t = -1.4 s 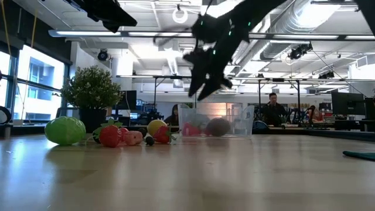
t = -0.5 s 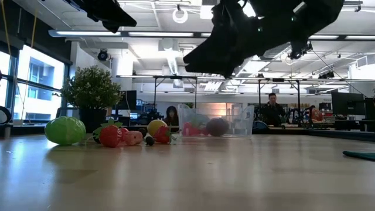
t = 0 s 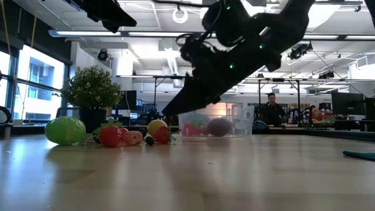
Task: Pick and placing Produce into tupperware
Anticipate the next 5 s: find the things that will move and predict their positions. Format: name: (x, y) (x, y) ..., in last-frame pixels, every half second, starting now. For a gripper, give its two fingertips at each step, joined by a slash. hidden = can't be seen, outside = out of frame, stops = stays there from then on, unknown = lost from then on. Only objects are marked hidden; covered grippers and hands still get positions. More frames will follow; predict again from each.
red toy strawberry: (163, 135) (163, 135) (162, 136) (163, 136) (163, 136) (162, 136) (157, 113) (177, 72) (202, 43) (214, 76) (227, 108)
clear plastic container: (216, 121) (216, 121) (216, 121) (216, 121) (216, 121) (216, 121) (216, 121) (216, 121) (216, 121) (220, 121) (223, 121)
robot's right gripper: (164, 114)/(167, 115) (161, 127)/(165, 126) (161, 127)/(167, 127) (158, 136)/(165, 136) (160, 138)/(165, 138) (159, 136)/(163, 136) (154, 119)/(159, 120) (165, 45)/(170, 48) (204, 45)/(210, 48) (228, 94)/(235, 96) (229, 119)/(237, 121)

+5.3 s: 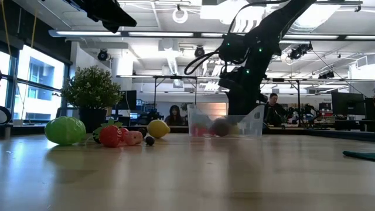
robot's right gripper: (230, 121)/(237, 122) (242, 125)/(244, 124) (242, 125)/(243, 124) (239, 124)/(241, 123) (234, 102)/(237, 102) (221, 15)/(221, 31) outside/(196, 9) (162, 61)/(169, 73) (161, 109)/(169, 115) (153, 124)/(159, 125) (151, 138)/(157, 136)

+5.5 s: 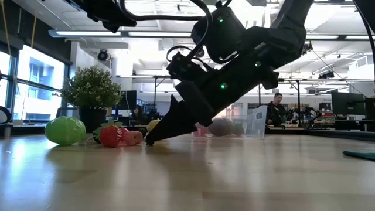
robot's right gripper: (150, 139)/(156, 138) (150, 140)/(155, 138) (140, 145)/(146, 143) (145, 151)/(151, 150) (160, 150)/(164, 148) (154, 144)/(159, 142) (149, 138)/(153, 137) (148, 142)/(152, 141) (147, 143)/(151, 142) stops

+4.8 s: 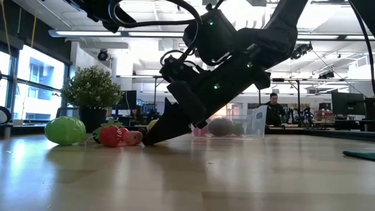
small dark berry: (148, 141) (148, 141) (152, 123) (159, 54) hidden (243, 73) (244, 116) (246, 124) (244, 125) (246, 129) (250, 132)
robot's right gripper: (147, 145)/(151, 144) (148, 145)/(150, 145) (150, 132)/(152, 132) (163, 35)/(165, 37) (213, 13)/(215, 15) (239, 75)/(242, 77) (243, 117)/(245, 117) (243, 123)/(245, 123) (240, 123)/(242, 123) (239, 123)/(242, 123) (227, 113)/(232, 115)

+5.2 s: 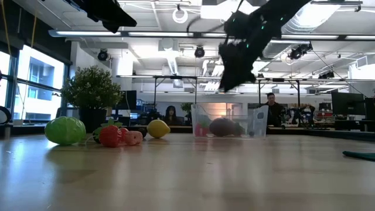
robot's right gripper: (220, 89)/(224, 93) (197, 20)/(197, 27) (175, 54)/(178, 58) (164, 87)/(168, 92) (159, 108)/(164, 112) (155, 111)/(163, 115) (155, 121)/(162, 123) (154, 126)/(161, 128) (153, 128)/(160, 130) (152, 132)/(159, 134) (152, 132)/(159, 133)

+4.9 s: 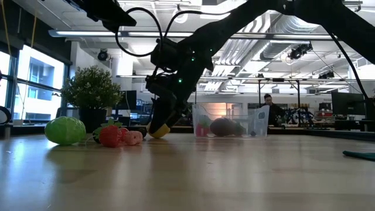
yellow lemon: (158, 129) (158, 129) (157, 127) (159, 113) (168, 90) (178, 81) (189, 75) (191, 72) (198, 74) (224, 76) (233, 86)
robot's right gripper: (152, 132)/(159, 133) (153, 132)/(159, 133) (153, 130)/(158, 131) (155, 115)/(160, 117) (163, 95)/(168, 98) (181, 76)/(186, 80) (188, 75)/(192, 79) (189, 75)/(194, 79) (193, 77)/(198, 82) (227, 76)/(233, 81) (230, 101)/(236, 104)

